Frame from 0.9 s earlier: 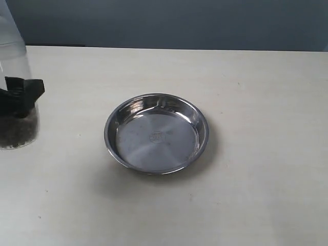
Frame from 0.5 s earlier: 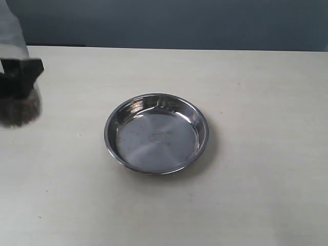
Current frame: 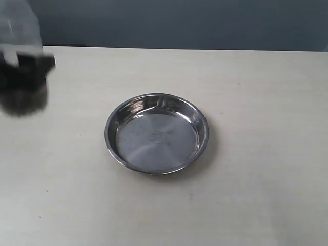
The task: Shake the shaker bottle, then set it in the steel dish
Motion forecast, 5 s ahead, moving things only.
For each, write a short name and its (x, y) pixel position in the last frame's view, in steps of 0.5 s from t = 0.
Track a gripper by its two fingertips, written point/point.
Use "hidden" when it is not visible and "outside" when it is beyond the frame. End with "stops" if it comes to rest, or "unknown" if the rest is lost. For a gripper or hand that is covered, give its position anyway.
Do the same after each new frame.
clear plastic shaker bottle: (22, 55) (11, 73) (12, 68) (40, 67) (108, 71) (150, 78) (155, 88) (160, 98) (159, 100) (157, 100) (155, 105)
robot's left gripper: (7, 53)/(53, 55) outside/(41, 60) outside/(41, 64) (35, 53)/(78, 55) (122, 80)/(153, 96) (151, 82)/(178, 98) (158, 90)/(183, 107) (163, 96)/(187, 115) (162, 95)/(186, 114) (160, 98)/(184, 116) (156, 102)/(177, 124)

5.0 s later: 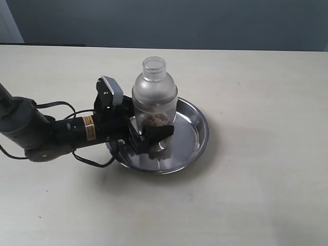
clear plastic shaker bottle: (155, 105) (149, 105) (144, 105) stops
robot's left gripper: (156, 102)/(177, 124) (154, 107)/(170, 131) (133, 97)/(147, 120) (113, 110)/(125, 135) (90, 88)/(90, 89) (26, 29)/(26, 30) (6, 13)/(6, 13) outside outside outside outside

